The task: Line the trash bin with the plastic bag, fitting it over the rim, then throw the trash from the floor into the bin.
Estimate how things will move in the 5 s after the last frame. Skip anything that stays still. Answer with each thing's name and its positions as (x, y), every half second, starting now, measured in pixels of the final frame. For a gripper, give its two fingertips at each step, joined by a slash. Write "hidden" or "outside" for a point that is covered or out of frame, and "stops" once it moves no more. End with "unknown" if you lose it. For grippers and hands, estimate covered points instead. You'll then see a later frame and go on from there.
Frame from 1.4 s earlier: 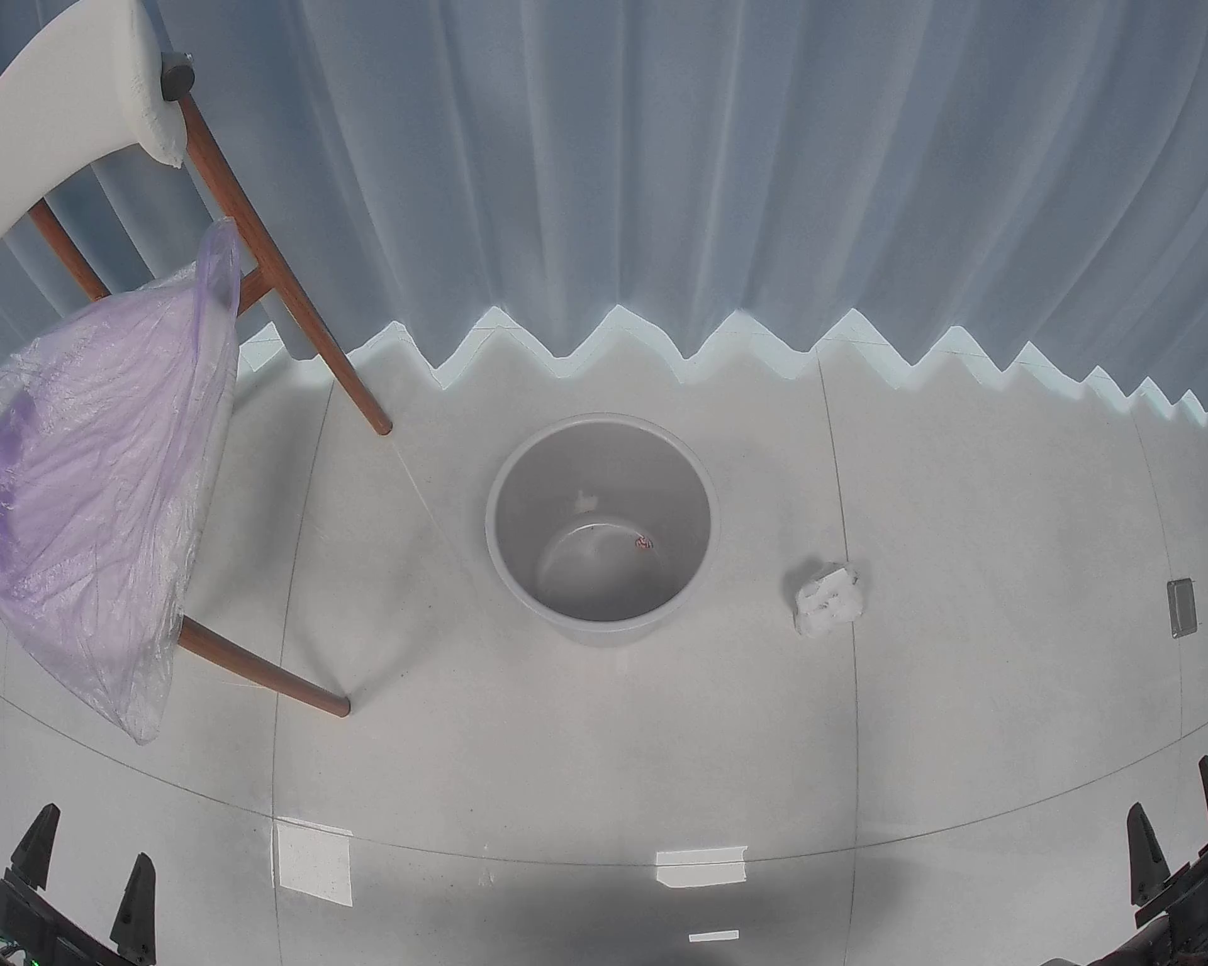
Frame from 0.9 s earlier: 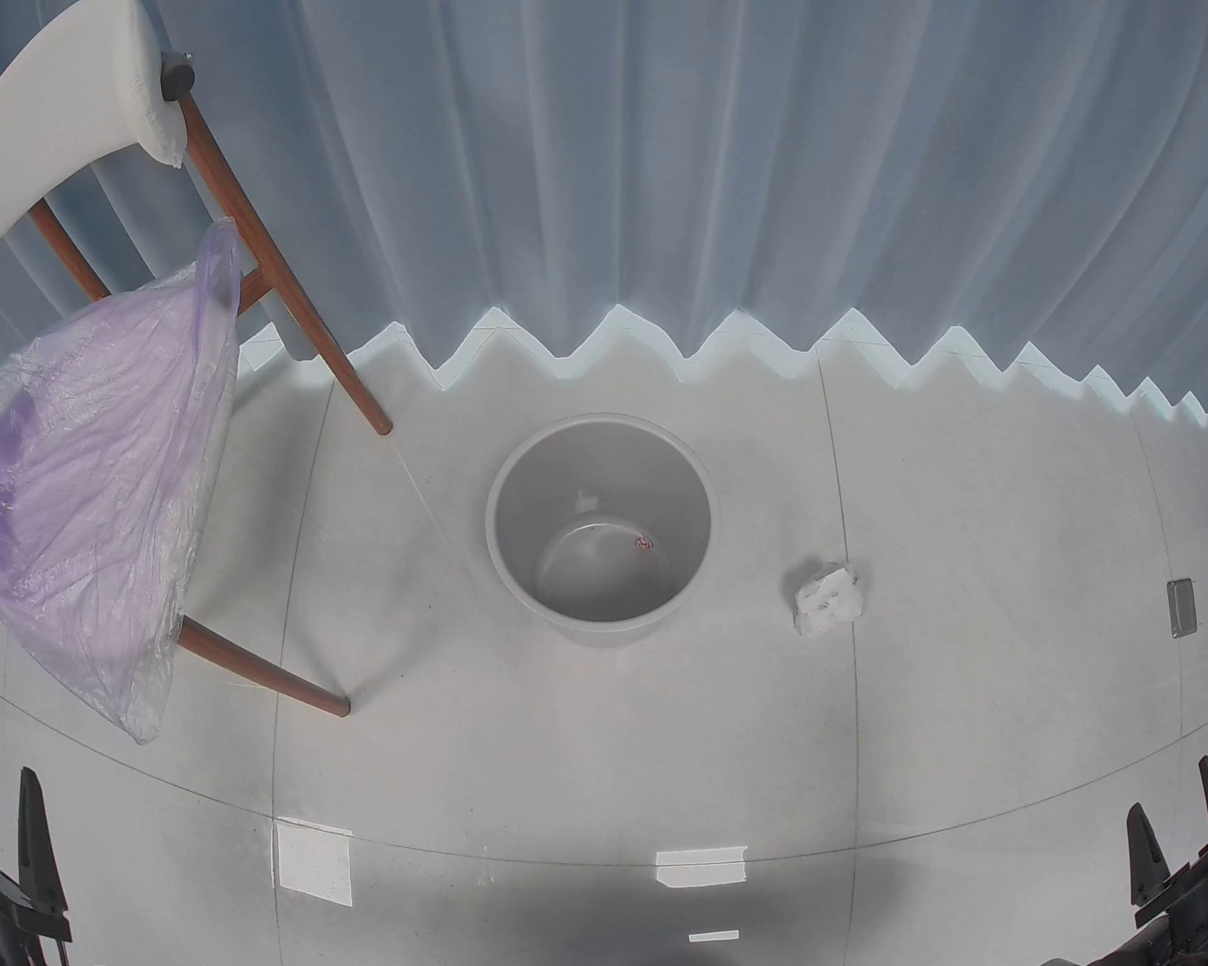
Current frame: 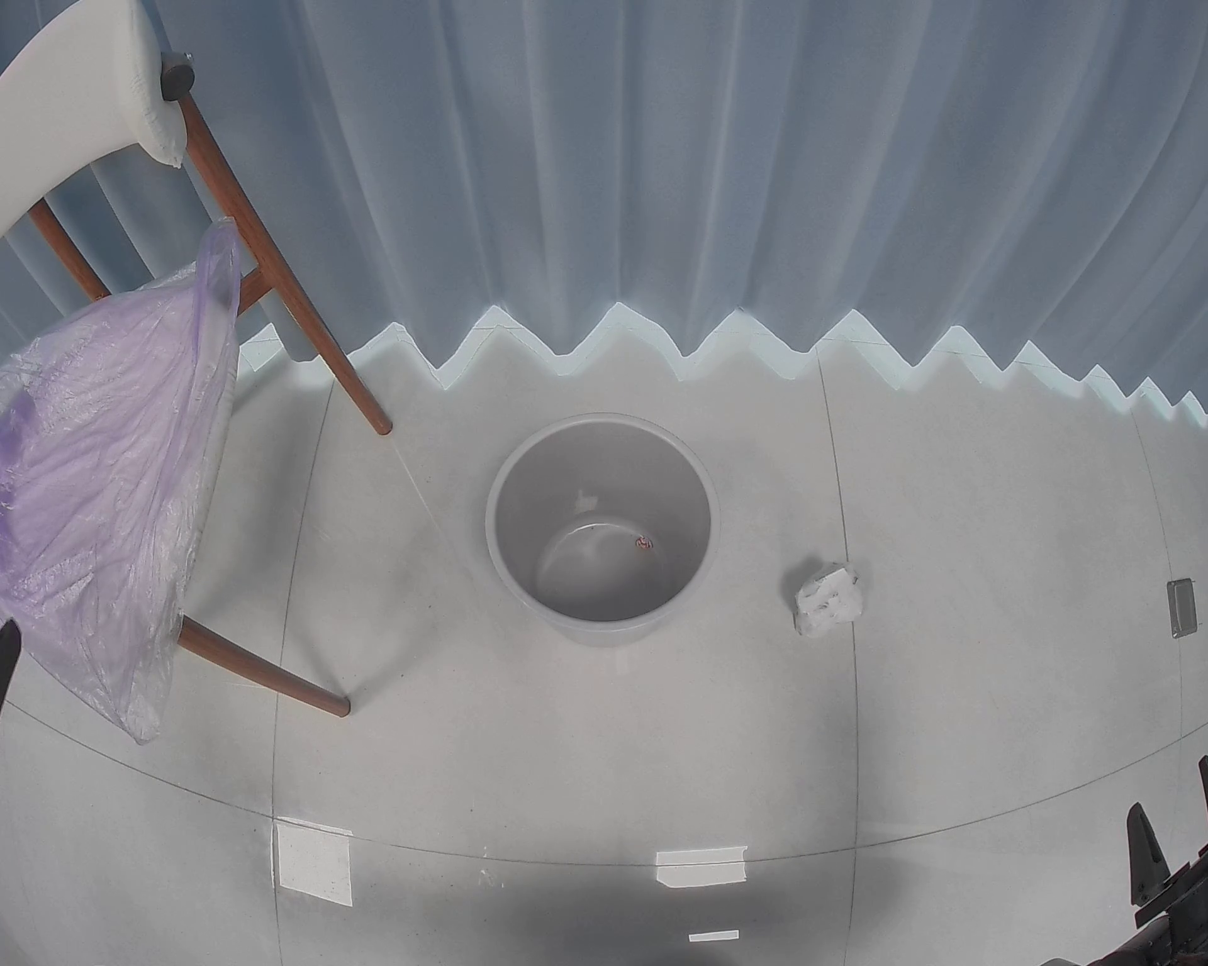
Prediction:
purple plastic bag: (109, 481) (109, 481) (109, 481) (109, 481) (109, 481) (109, 481) (109, 481) (109, 481) (111, 480) (109, 476) (159, 467)
robot's left gripper: outside/(10, 626) (41, 527)/(122, 549) (83, 515)/(171, 524) (115, 412)/(206, 402) (177, 418)/(273, 409) (175, 417)/(273, 408) (151, 432)/(247, 423) (146, 445)/(239, 449) (155, 443)/(246, 446) (191, 442)/(196, 442) (223, 372)/(228, 372)

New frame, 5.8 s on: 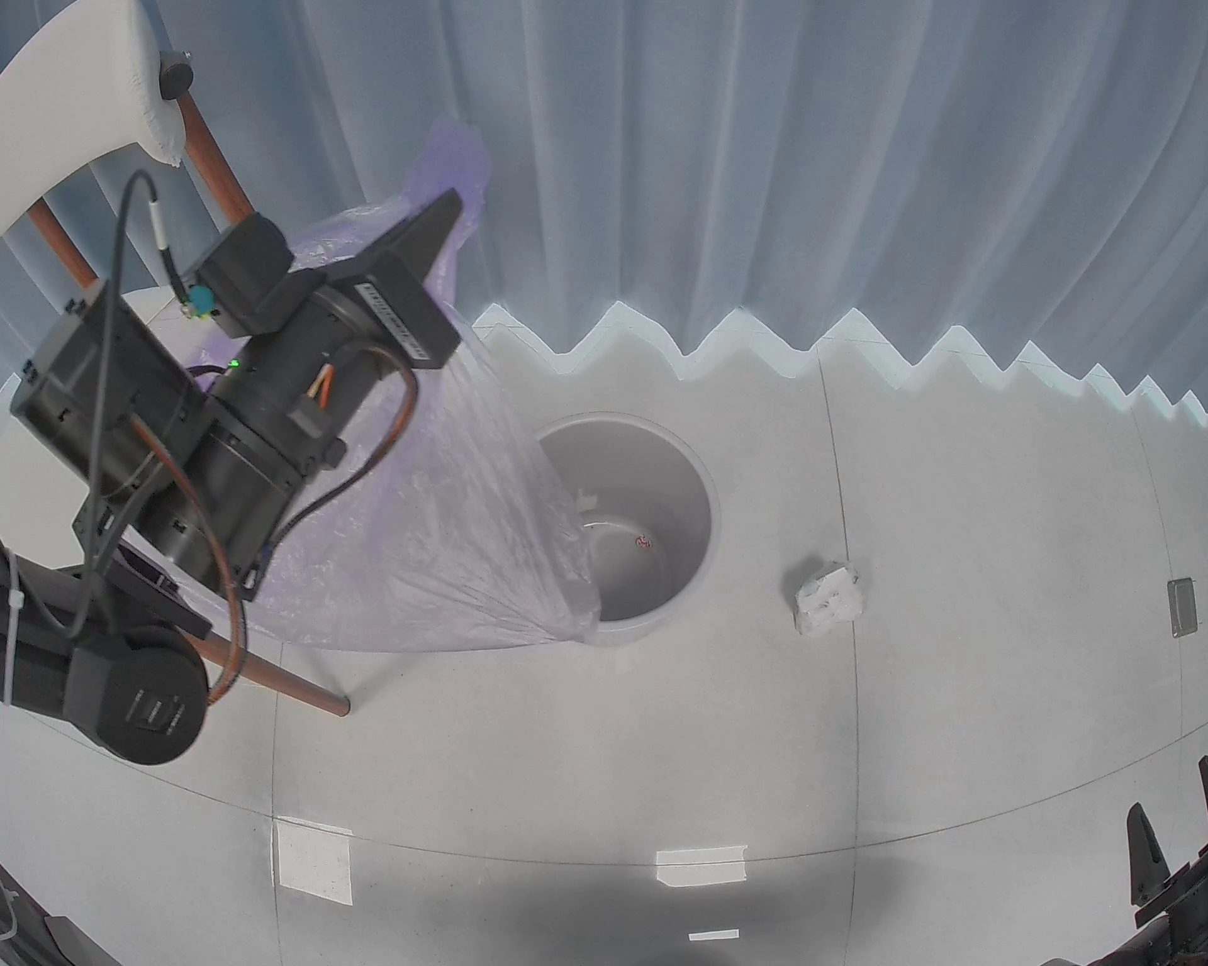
purple plastic bag: (387, 449) (464, 440) (542, 431) (619, 423) (585, 495) (577, 538) (605, 579) (601, 597) (597, 618) stops
robot's left gripper: (452, 200)/(458, 199) (615, 182)/(622, 179) (553, 249)/(559, 247) (483, 343)/(488, 343) (455, 387)/(460, 388) (453, 390)/(458, 390) (493, 404)/(499, 404) (547, 422)/(553, 422) (551, 454)/(558, 455) (586, 499)/(592, 500) (588, 473)/(595, 475)
robot's right gripper: (1137, 808)/(1202, 766) (1137, 808)/(1202, 766) (1137, 808)/(1202, 766) (1137, 808)/(1202, 766) (1137, 808)/(1202, 766) (1137, 808)/(1202, 766) (1137, 808)/(1201, 766) (1137, 808)/(1202, 766) (1137, 808)/(1202, 766) (1136, 809)/(1201, 766) (1199, 714)/outside

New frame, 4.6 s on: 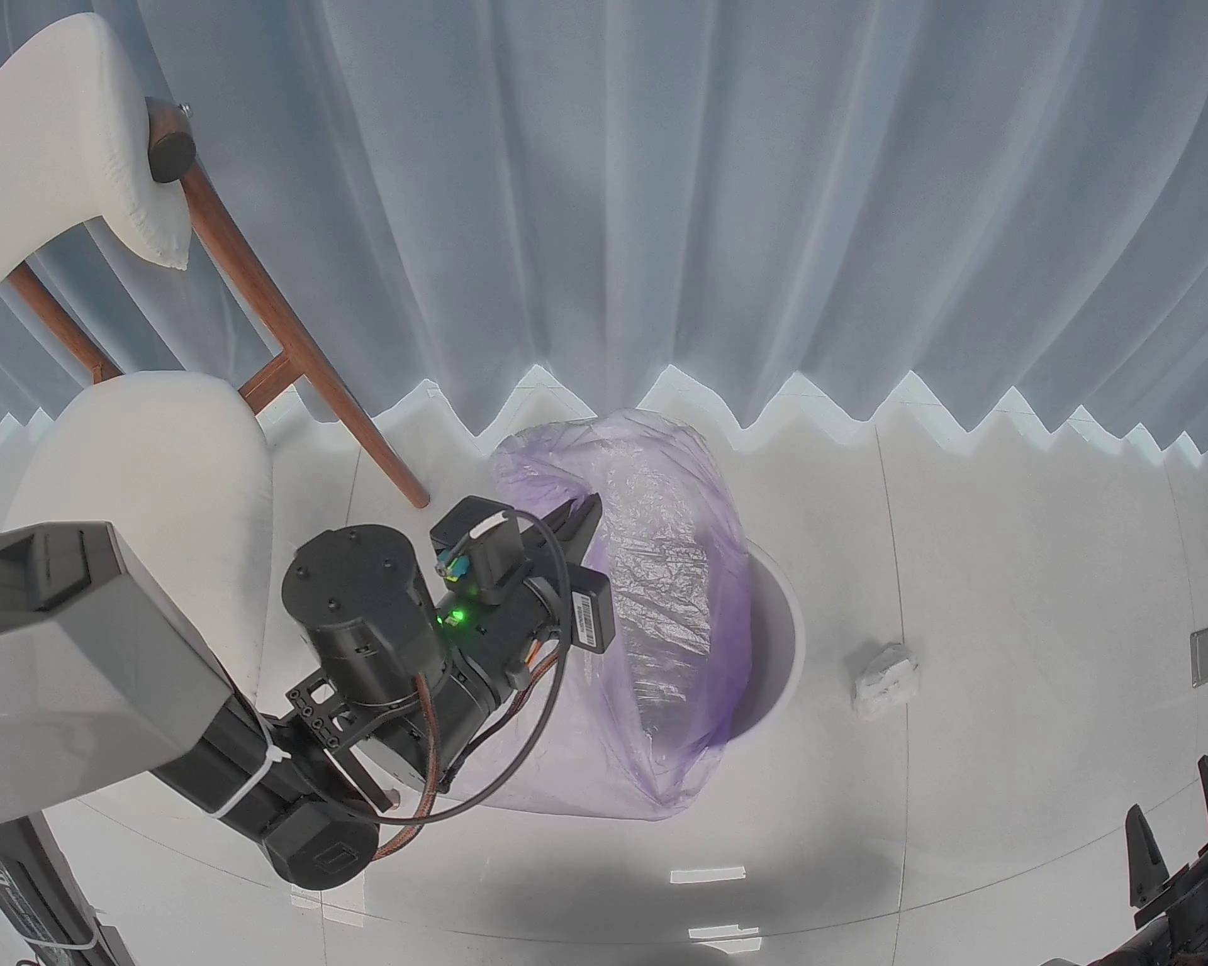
purple plastic bag: (604, 628) (602, 619) (596, 592) (594, 571) (607, 562) (629, 555) (638, 547) (638, 547) (638, 557) (638, 566) (642, 570)
robot's left gripper: (587, 499)/(593, 501) (584, 460)/(591, 460) (547, 397)/(554, 397) (532, 378)/(539, 377) (590, 371)/(597, 370) (625, 366)/(632, 365) (622, 386)/(628, 386) (622, 455)/(629, 455) (629, 476)/(636, 476) (662, 562)/(668, 564) (677, 589)/(683, 591)
robot's right gripper: (1136, 810)/(1201, 765) (1186, 690)/outside (979, 682)/(1035, 657) (757, 768)/(761, 765) (615, 884)/(619, 881) (529, 852)/(533, 850) (528, 749)/(533, 749) (571, 698)/(575, 698) (684, 770)/(688, 770) (714, 500)/(718, 500) (716, 418)/(720, 418)

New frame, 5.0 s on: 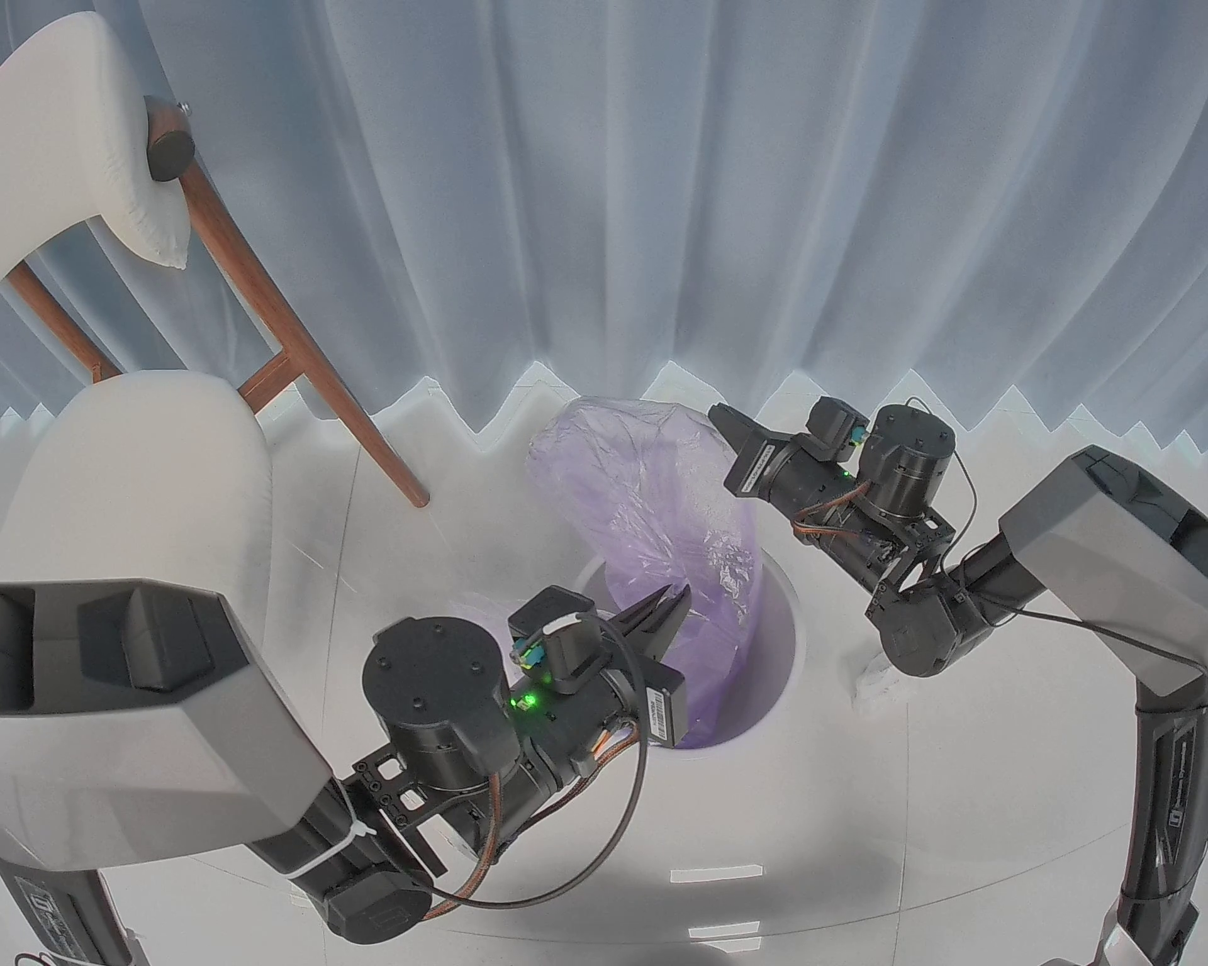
purple plastic bag: (642, 570) (640, 570) (640, 568) (643, 566) (647, 568) (634, 604) (629, 613) stops
robot's left gripper: (677, 589)/(683, 591) (660, 556)/(666, 558) (646, 536)/(652, 537) (686, 598)/(692, 601) (749, 663)/(755, 666) (731, 654)/(737, 657) (693, 619)/(699, 621) (680, 585)/(686, 587) (700, 551)/(706, 553) (667, 610)/(671, 616) (630, 659)/(630, 666)
robot's right gripper: (716, 418)/(720, 418) (698, 547)/(702, 547) (643, 681)/(647, 681) (763, 524)/(767, 524) (730, 514)/(734, 513) (698, 630)/(702, 628) (704, 592)/(708, 591) (824, 476)/(828, 477) (904, 417)/(907, 418) (904, 473)/(907, 474) (893, 582)/(896, 584)

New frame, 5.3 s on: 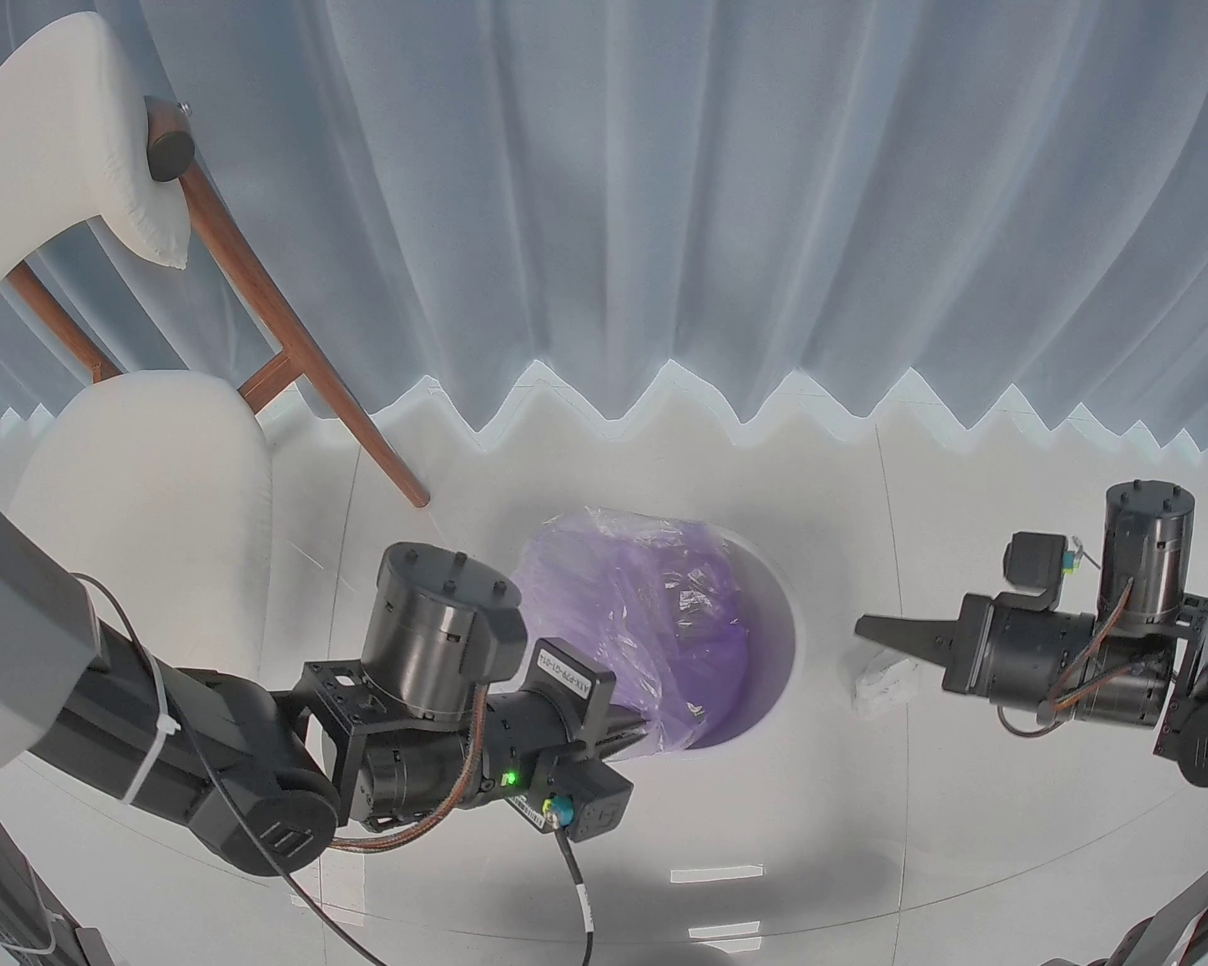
purple plastic bag: (629, 630) (653, 653) (654, 665) (655, 676) (657, 683) (661, 680) (667, 668) (674, 653) (674, 660) (672, 664) (666, 682)
robot's left gripper: (646, 717)/(644, 723) (655, 793)/(651, 798) (637, 837)/(634, 841) (638, 837)/(634, 841) (651, 842)/(647, 846) (661, 836)/(657, 840) (664, 832)/(660, 837) (700, 775)/(698, 781) (675, 735)/(669, 857) (615, 689)/(705, 834) (460, 717)/(582, 830)
robot's right gripper: (862, 634)/(865, 635) (759, 715)/(763, 715) (703, 715)/(791, 706) (681, 707)/(769, 697) (654, 709)/(743, 695) (682, 726)/(711, 721) (711, 691)/(716, 690) (752, 665)/(757, 664) (766, 678)/(770, 677) (776, 682)/(780, 680) (769, 711)/(773, 709)

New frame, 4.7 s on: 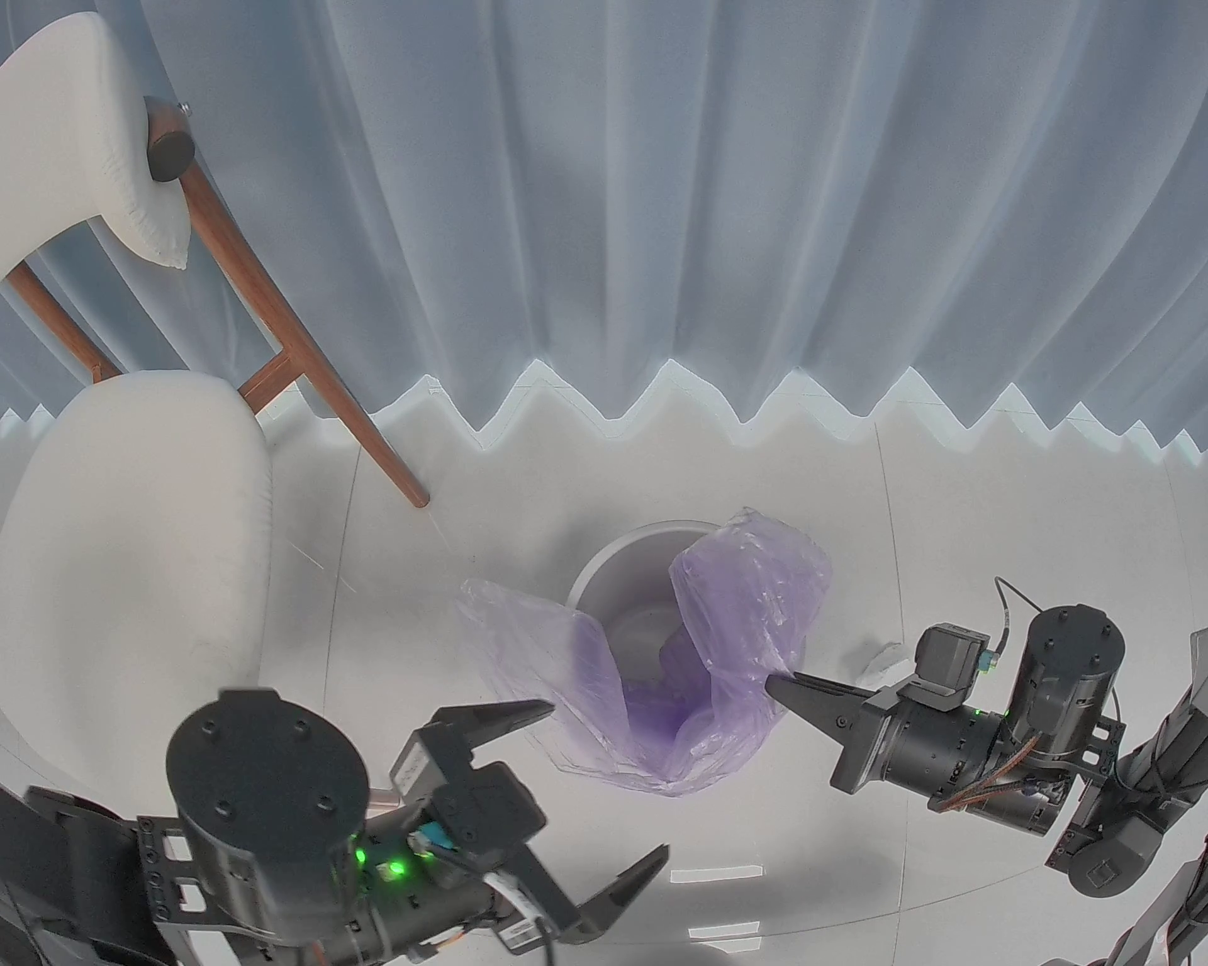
purple plastic bag: (672, 666) (662, 692) (664, 695) (664, 696) (660, 702) (654, 710) (649, 717) (644, 724) (640, 729) stops
robot's left gripper: (550, 714)/(659, 850) (435, 649)/(545, 739) (479, 516)/(566, 535) (474, 620)/(555, 706) (443, 663)/(514, 752) (480, 690)/(554, 772) (514, 722)/(594, 802) (513, 710)/(597, 799) (514, 699)/(598, 786) (527, 701)/(595, 797) (500, 681)/(542, 790)
robot's right gripper: (775, 687)/(779, 686) (776, 723)/(781, 721) (780, 728)/(784, 724) (782, 730)/(785, 726) (773, 745)/(777, 741) (762, 759)/(766, 755) (755, 766)/(760, 762) (749, 775)/(753, 770) (736, 794)/(740, 789) (734, 797)/(738, 792) (729, 804)/(733, 799)

